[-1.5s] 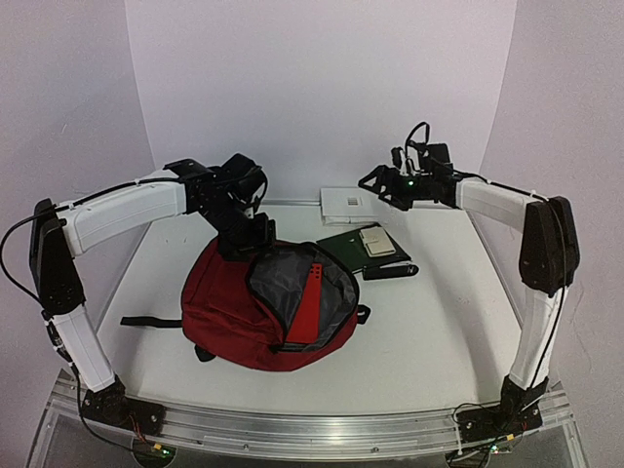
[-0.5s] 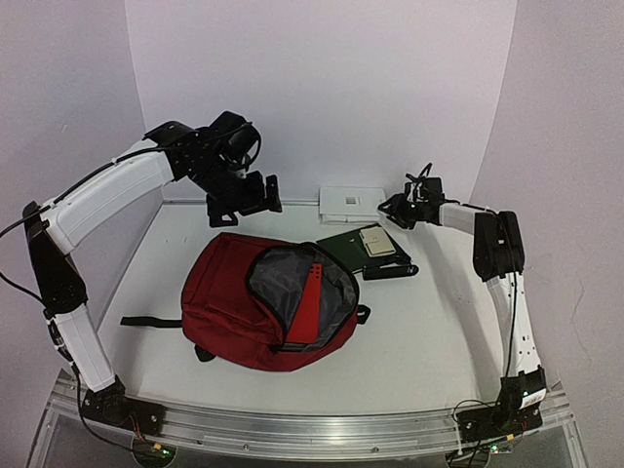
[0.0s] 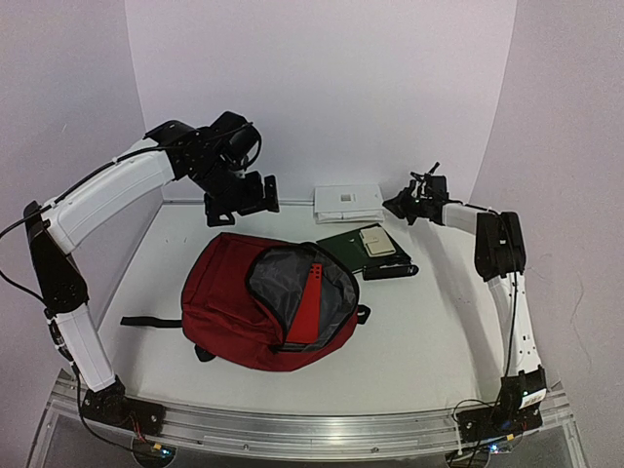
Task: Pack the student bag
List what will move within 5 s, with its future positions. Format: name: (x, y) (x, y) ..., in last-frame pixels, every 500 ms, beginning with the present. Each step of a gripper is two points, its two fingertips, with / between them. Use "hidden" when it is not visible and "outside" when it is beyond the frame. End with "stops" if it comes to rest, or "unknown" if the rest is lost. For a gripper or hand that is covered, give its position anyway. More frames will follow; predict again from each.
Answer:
white book: (348, 203) (361, 223) (373, 242) (384, 259) (382, 260) (382, 262) (385, 271) (388, 280) (393, 260) (408, 248) (409, 242)
robot's left gripper: (235, 222)/(277, 210) (234, 219)/(276, 206) (236, 223)/(278, 211) (235, 226)/(277, 215) (237, 225)/(279, 214) (231, 224)/(273, 212) (232, 224)/(274, 212) (237, 227)/(278, 216) (270, 257)/(308, 258) (283, 287)/(310, 292) (278, 298)/(301, 302)
robot's right gripper: (386, 205)/(386, 205) (403, 184)/(403, 184) (418, 236)/(418, 236) (422, 275)/(441, 294) (426, 229)/(443, 231) (421, 267)/(427, 271) (418, 279)/(426, 283) (410, 289)/(415, 298) (414, 273)/(416, 278) (427, 255)/(429, 263) (431, 251)/(434, 260)

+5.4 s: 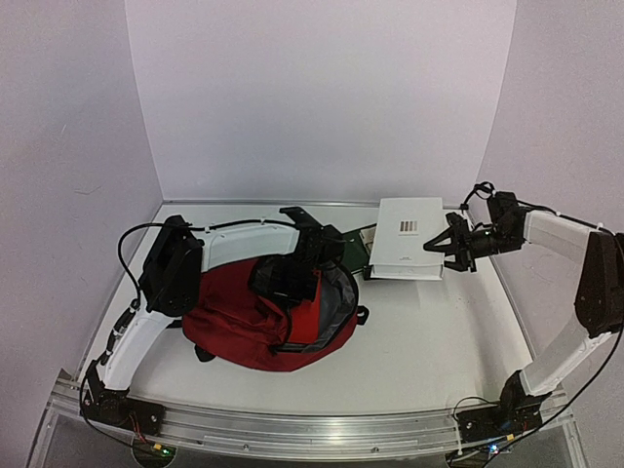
white book: (408, 237) (365, 254) (325, 276) (314, 288) (315, 284) (300, 285) (284, 287) (297, 289) (294, 297) (284, 297) (301, 292)
robot's left gripper: (286, 307)/(288, 307) (287, 273)/(288, 273) (289, 262)/(290, 262) (287, 259)/(287, 259) (279, 244)/(279, 244) (288, 252)/(288, 252) (290, 254)/(290, 254) (284, 257)/(285, 257) stops
robot's right gripper: (425, 250)/(429, 260) (385, 255)/(388, 265) (341, 290)/(346, 298) (315, 304)/(319, 313) (339, 300)/(344, 309) (317, 292)/(322, 301) (289, 305)/(297, 317) (313, 272)/(333, 289) (317, 310)/(327, 317) (318, 301)/(318, 301) (337, 299)/(337, 299)

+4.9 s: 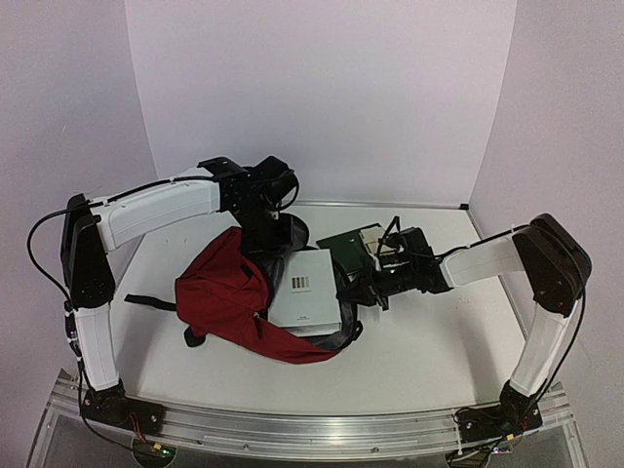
white book: (306, 292) (287, 295) (288, 295) (285, 294) (272, 288) stops
robot's left gripper: (283, 257)/(283, 257) (288, 255)/(288, 255) (288, 255)/(288, 255) (288, 255)/(288, 255) (277, 260)/(277, 260) (277, 263)/(277, 263) (273, 278)/(278, 276) (271, 272)/(298, 267) (295, 223)/(329, 219) (305, 236)/(337, 235) (294, 246)/(326, 245)
robot's right gripper: (338, 297)/(338, 297) (303, 300)/(307, 308) (312, 277)/(322, 293) (307, 317)/(321, 329) (285, 287)/(303, 311) (311, 302)/(333, 318) (381, 214)/(398, 230) (392, 223)/(412, 233) (394, 236)/(413, 242) (396, 264)/(410, 269) (398, 268)/(410, 274)

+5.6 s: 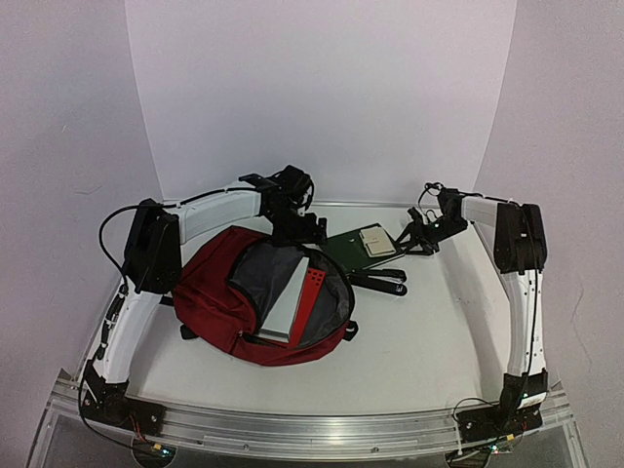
green illustrated book: (360, 248) (356, 249) (357, 252) (364, 257) (376, 263) stops
beige wallet: (377, 242) (371, 243) (372, 246) (382, 252) (395, 259) (395, 259) (392, 268) (386, 283) (383, 317) stops
black stapler: (378, 281) (378, 281) (378, 281) (379, 284) (381, 292) (381, 292) (379, 298) (377, 308) (352, 331) stops
robot's left gripper: (293, 246)/(325, 244) (289, 246)/(321, 244) (287, 247)/(319, 245) (286, 246)/(317, 245) (302, 239)/(334, 238) (313, 241)/(344, 240) (312, 242)/(343, 241) (309, 244)/(340, 244) (305, 255)/(336, 254) (320, 236)/(353, 235) (321, 262)/(352, 262)
robot's right gripper: (396, 246)/(405, 252) (395, 255)/(396, 256) (394, 257)/(394, 257) (415, 268)/(415, 268) (425, 292)/(431, 297) (413, 232)/(425, 240) (392, 240)/(401, 246) (385, 264)/(392, 268) (382, 297)/(389, 300) (414, 251)/(426, 258) (406, 265)/(418, 274)

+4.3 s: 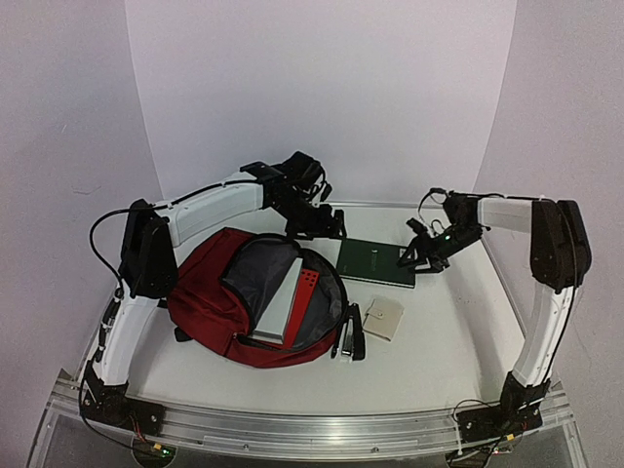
green illustrated book: (376, 263) (376, 263) (370, 261) (367, 253) (369, 236) (378, 206) (386, 182) (367, 178) (353, 181) (363, 167) (334, 239)
robot's left gripper: (313, 239)/(345, 239) (321, 255)/(353, 254) (324, 268)/(352, 267) (325, 270)/(350, 268) (321, 267)/(351, 264) (305, 198)/(338, 189) (310, 204)/(338, 181) (313, 173)/(332, 139) (332, 179)/(340, 160) (335, 161)/(336, 157) (325, 216)/(327, 214)
robot's right gripper: (399, 266)/(409, 272) (411, 262)/(425, 270) (401, 263)/(409, 271) (397, 246)/(402, 254) (393, 241)/(393, 241) (412, 194)/(412, 194) (409, 187)/(409, 187) (402, 191)/(402, 191) (386, 199)/(386, 199) (381, 234)/(398, 193) (402, 239)/(420, 194)

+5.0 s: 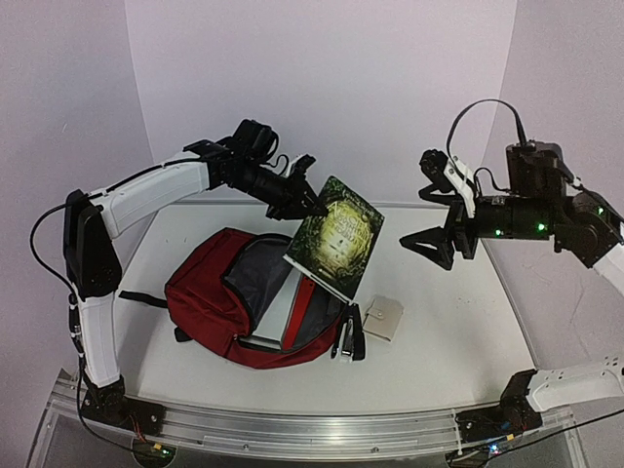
white book: (261, 299) (261, 299) (261, 299) (261, 299) (261, 299) (261, 299) (261, 299) (266, 293) stops
green illustrated book: (334, 239) (331, 284) (338, 302) (350, 290) (379, 250) (386, 250) (384, 248) (337, 266) (282, 264) (256, 276) (245, 284)
robot's left gripper: (325, 216)/(327, 214) (325, 260)/(327, 259) (332, 278)/(333, 278) (338, 264)/(343, 265) (261, 204)/(296, 198) (263, 288)/(289, 298) (269, 290)/(275, 293) (274, 254)/(274, 254) (279, 245)/(279, 245) (275, 238)/(275, 238) (272, 243)/(272, 243)
robot's right gripper: (402, 239)/(420, 194) (395, 245)/(400, 232) (389, 275)/(384, 269) (384, 275)/(383, 274) (414, 240)/(414, 241) (416, 248)/(417, 250) (415, 247)/(416, 250) (367, 265)/(368, 267) (310, 263)/(311, 265) (262, 275)/(270, 291) (288, 239)/(308, 265)

